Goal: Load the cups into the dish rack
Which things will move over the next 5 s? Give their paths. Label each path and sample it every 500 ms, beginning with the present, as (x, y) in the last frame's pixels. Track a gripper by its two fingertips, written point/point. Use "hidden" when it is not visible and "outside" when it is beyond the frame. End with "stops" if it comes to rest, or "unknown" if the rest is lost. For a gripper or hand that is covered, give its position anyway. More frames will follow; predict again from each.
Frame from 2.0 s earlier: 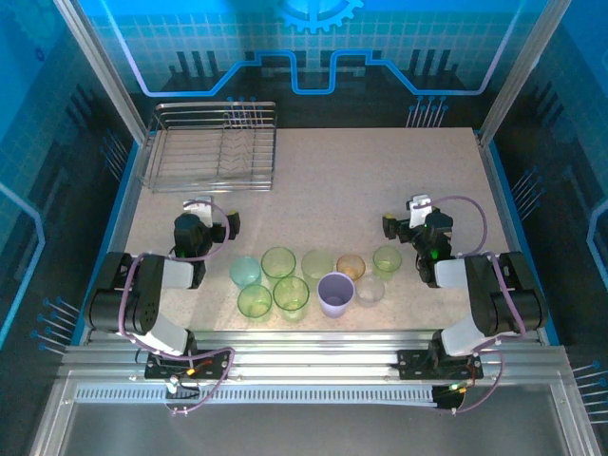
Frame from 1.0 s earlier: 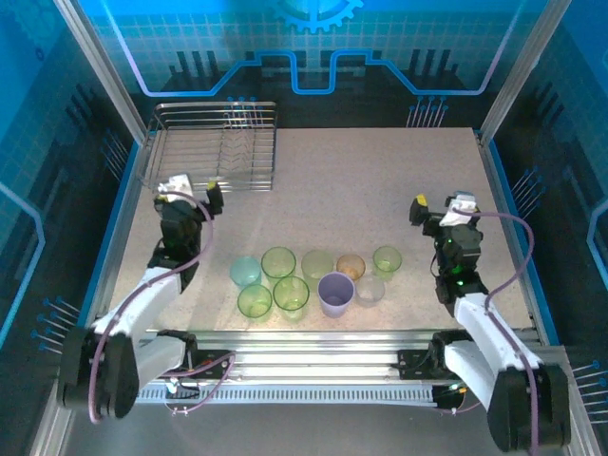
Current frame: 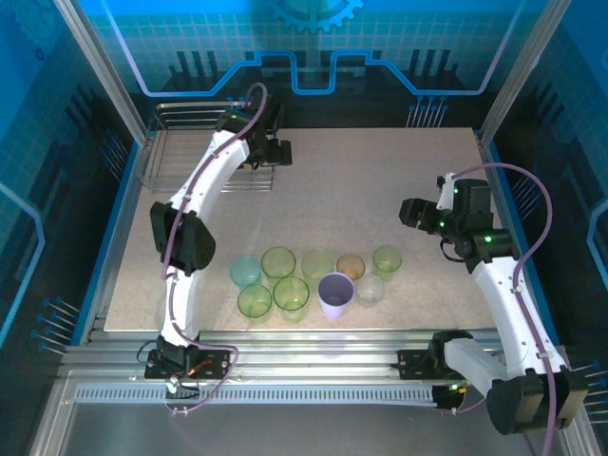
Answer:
metal wire dish rack: (211, 149) (211, 149) (211, 149) (211, 149) (211, 149) (225, 163) (248, 178) (265, 187) stops
robot's left gripper: (248, 163)/(281, 161) (265, 163)/(289, 163) (269, 166)/(285, 166) (272, 167)/(279, 167) (272, 171)/(275, 171) (282, 181)/(282, 181) (329, 207)/(334, 206) (328, 213)/(360, 207) (286, 182)/(323, 182) (205, 225)/(243, 225) (200, 237)/(237, 237)
robot's right gripper: (405, 207)/(430, 213) (389, 233)/(411, 235) (391, 249)/(412, 251) (393, 250)/(414, 251) (396, 257)/(416, 259) (393, 259)/(415, 262) (391, 259)/(413, 261) (392, 253)/(416, 255) (376, 221)/(398, 224) (335, 201)/(356, 200) (332, 195)/(345, 192)

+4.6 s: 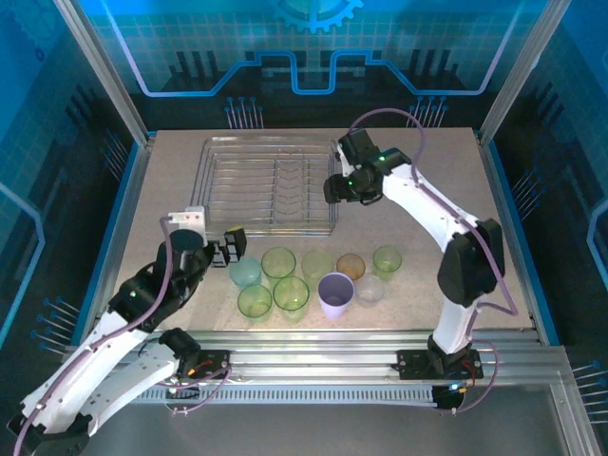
metal wire dish rack: (265, 187) (265, 187) (269, 187) (286, 194) (307, 201) (316, 204) (318, 205) stops
small clear green cup: (387, 261) (387, 261) (387, 261) (388, 262) (390, 265) (392, 267) (393, 270) stops
robot's left gripper: (200, 230)/(237, 229) (201, 238)/(238, 237) (203, 238)/(239, 238) (210, 241)/(246, 241) (215, 240)/(250, 240) (217, 242)/(252, 242) (214, 243)/(249, 241) (213, 244)/(244, 235) stops
robot's right gripper: (331, 196)/(351, 194) (334, 196)/(344, 193) (337, 193)/(341, 192) (359, 197)/(361, 197) (383, 210)/(384, 209) (393, 217)/(395, 217) (389, 222)/(408, 221) (336, 212)/(359, 206) (292, 244)/(311, 235) (287, 256)/(300, 248) (287, 258)/(294, 254)

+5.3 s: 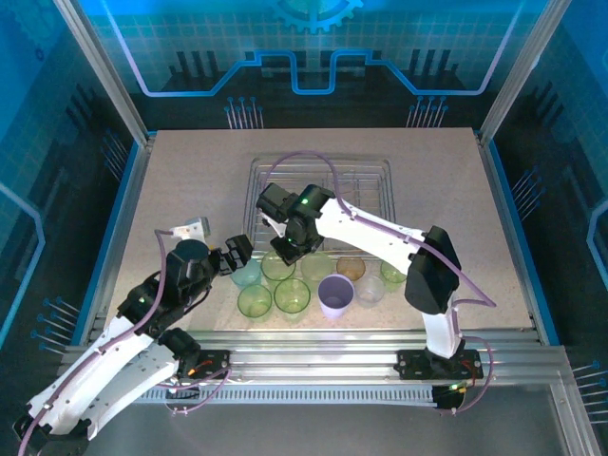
tall clear green cup: (279, 270) (282, 257) (306, 230) (330, 203) (336, 195) (330, 201) (324, 207) (324, 207) (325, 205) (298, 185) (292, 196)
robot's left gripper: (213, 247)/(244, 238) (212, 249)/(244, 241) (219, 237)/(250, 232) (281, 220)/(301, 228) (309, 208)/(318, 218) (311, 206)/(317, 216) (311, 207)/(316, 217) (312, 207)/(317, 212) (308, 207)/(317, 208) (273, 190)/(295, 189) (270, 193)/(293, 197)
robot's right gripper: (291, 256)/(292, 256) (296, 244)/(297, 244) (324, 230)/(324, 229) (378, 191)/(378, 191) (361, 200)/(361, 200) (354, 204)/(354, 204) (354, 202)/(354, 202) (351, 201)/(351, 201) (354, 196)/(359, 198) (398, 220)/(415, 222) (392, 230)/(404, 230)

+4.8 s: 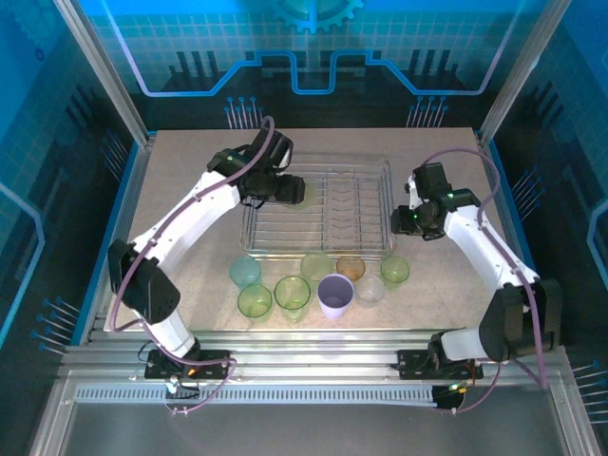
tall clear green cup: (295, 193) (288, 199) (276, 195) (272, 189) (266, 187) stops
robot's left gripper: (273, 191)/(296, 194) (267, 196)/(289, 201) (259, 192)/(281, 198) (254, 185)/(275, 190) (249, 185)/(270, 189) (250, 183)/(271, 187) (244, 179)/(275, 185) (242, 174)/(274, 179) (224, 178)/(260, 179) (219, 226)/(252, 223) (214, 233)/(245, 229)
robot's right gripper: (397, 226)/(413, 227) (389, 235)/(393, 235) (389, 234)/(390, 234) (391, 235)/(392, 235) (390, 235)/(392, 235) (390, 236)/(393, 235) (388, 236)/(391, 235) (385, 235)/(394, 233) (387, 230)/(401, 227) (339, 244)/(350, 236) (301, 291)/(310, 278)

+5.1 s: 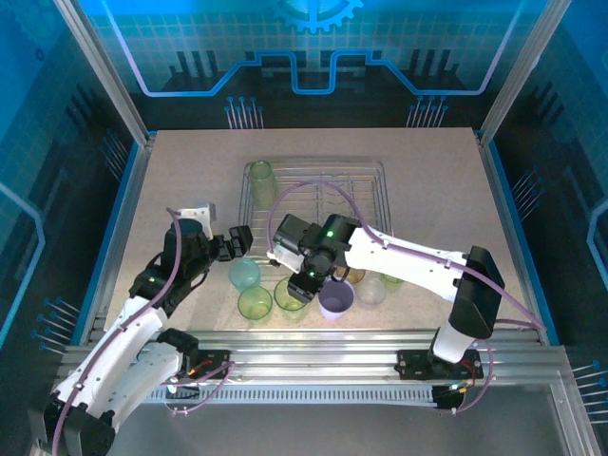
tall clear green cup: (293, 298) (293, 298) (295, 295) (302, 267) (312, 226) (302, 212) (293, 210) (286, 208) (278, 205) (271, 203) (264, 205)
robot's left gripper: (214, 233)/(245, 229) (214, 232)/(245, 229) (214, 234)/(245, 229) (212, 227)/(242, 222) (249, 216)/(266, 226) (265, 214)/(275, 225) (270, 215)/(276, 226) (271, 213)/(276, 223) (272, 214)/(276, 221) (249, 208)/(266, 205) (241, 209)/(266, 206)
robot's right gripper: (300, 294)/(308, 282) (301, 288)/(305, 282) (304, 281)/(304, 280) (318, 250)/(318, 250) (342, 213)/(342, 213) (334, 201)/(334, 201) (320, 204)/(320, 204) (309, 201)/(309, 201) (305, 200)/(305, 200) (350, 194)/(357, 196) (385, 221)/(396, 221)

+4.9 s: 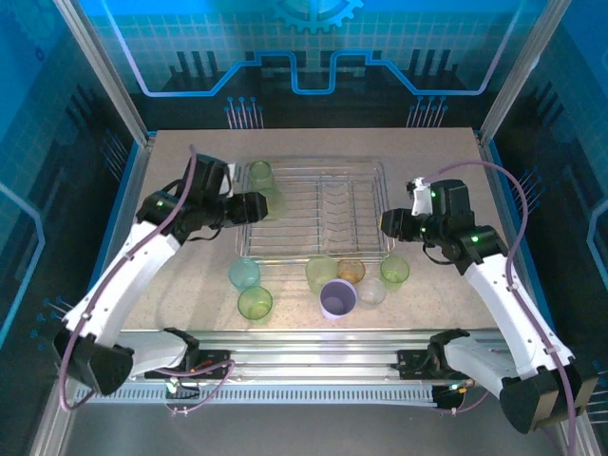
tall clear green cup: (264, 185) (264, 185) hidden hidden hidden hidden hidden hidden (264, 172) stops
robot's left gripper: (239, 213)/(263, 209) (245, 209)/(270, 210) (247, 207)/(271, 210) (247, 208)/(271, 212) (246, 205)/(269, 209) (244, 200)/(273, 204) (239, 202)/(273, 207) (222, 212)/(258, 213) (214, 228)/(249, 228) stops
robot's right gripper: (383, 219)/(393, 220) (388, 224)/(399, 224) (388, 229)/(399, 229) (388, 229)/(399, 229) (388, 229)/(400, 229) (388, 230)/(400, 230) (388, 234)/(399, 234) (366, 242)/(378, 241) (352, 279)/(366, 273) (346, 292)/(359, 284) (347, 294)/(356, 288)

